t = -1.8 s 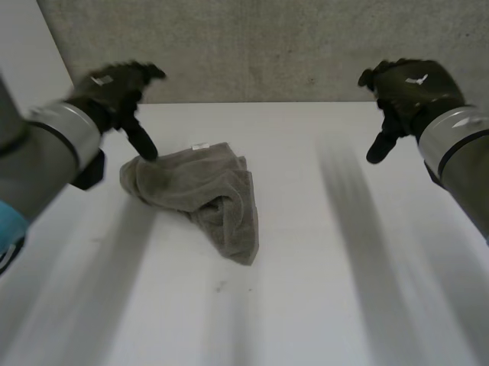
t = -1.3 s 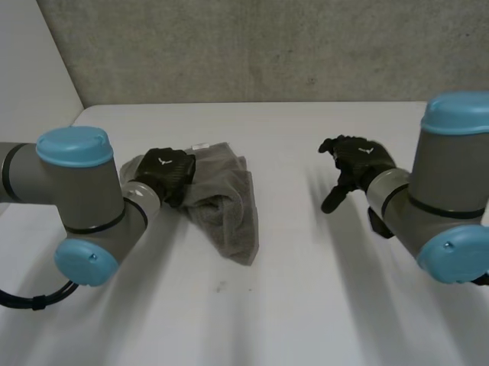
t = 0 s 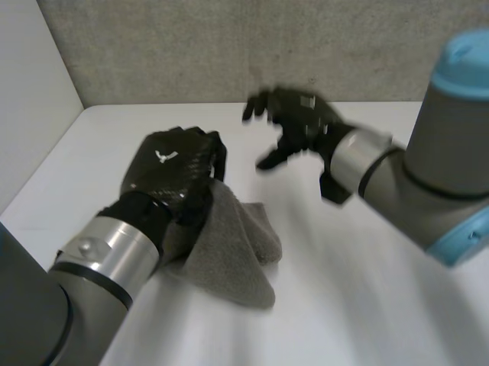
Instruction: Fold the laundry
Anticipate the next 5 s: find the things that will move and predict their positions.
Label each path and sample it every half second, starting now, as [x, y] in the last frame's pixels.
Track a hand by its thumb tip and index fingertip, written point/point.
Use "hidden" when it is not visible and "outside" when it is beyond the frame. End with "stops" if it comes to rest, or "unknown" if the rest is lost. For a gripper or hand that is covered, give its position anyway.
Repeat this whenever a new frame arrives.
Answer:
gray towel: [215, 241] [191, 226] [215, 186] [232, 237] [237, 258] [233, 251] [253, 222] [289, 179] [314, 178] [319, 195] [288, 221]
left robot hand: [208, 194]/[219, 180] [170, 162]/[182, 150] [162, 160]/[171, 150] [189, 228]/[201, 167] [217, 249]/[237, 188] [221, 215]/[237, 186] [202, 206]/[215, 172] [180, 223]/[196, 163] [217, 226]/[236, 153] [195, 189]/[206, 155] [158, 205]/[169, 190]
right robot hand: [260, 166]/[245, 120] [261, 297]/[254, 231] [304, 124]/[295, 103] [317, 200]/[299, 180] [324, 236]/[301, 214] [323, 207]/[305, 187] [324, 202]/[308, 184] [327, 229]/[310, 210] [333, 177]/[313, 156] [360, 160]/[339, 136] [360, 219]/[338, 197]

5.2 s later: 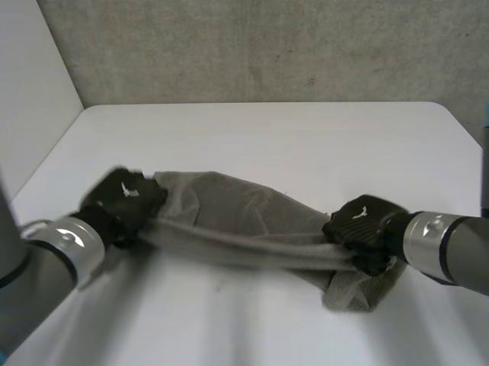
gray towel: [267, 233] [264, 67] [258, 144] [252, 188] [254, 196] [253, 196] [253, 196] [252, 193] [258, 198] [266, 205] [272, 209]
left robot hand: [145, 228]/[158, 212] outside outside [144, 226]/[155, 210] [126, 216]/[138, 199] [125, 217]/[136, 200] [125, 218]/[137, 201] [126, 219]/[137, 202] [131, 233]/[143, 217] [146, 228]/[157, 212] [167, 205]/[176, 186]
right robot hand: [352, 259]/[329, 239] outside outside [348, 255]/[328, 206] [361, 251]/[347, 211] [369, 256]/[351, 221] [368, 249]/[354, 219] [369, 234]/[358, 215] [401, 240]/[384, 220] [411, 231]/[392, 209] [393, 201]/[380, 184]

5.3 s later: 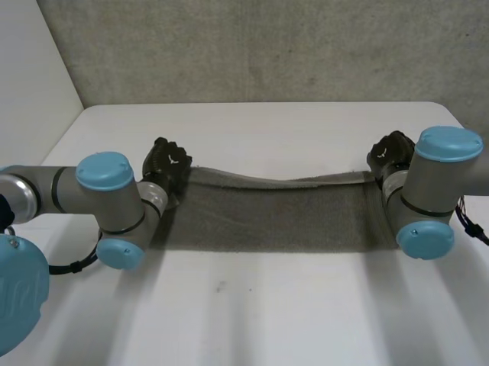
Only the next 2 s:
gray towel: [275, 212] [271, 213] [266, 213] [261, 213] [261, 214]
left robot hand: [180, 191]/[187, 171] [164, 183]/[194, 145] [150, 180]/[187, 135] [138, 181]/[176, 135] [138, 181]/[181, 136]
right robot hand: [381, 183]/[373, 169] [392, 158]/[378, 125] [391, 160]/[373, 119] [384, 176]/[365, 136] [384, 180]/[366, 139]

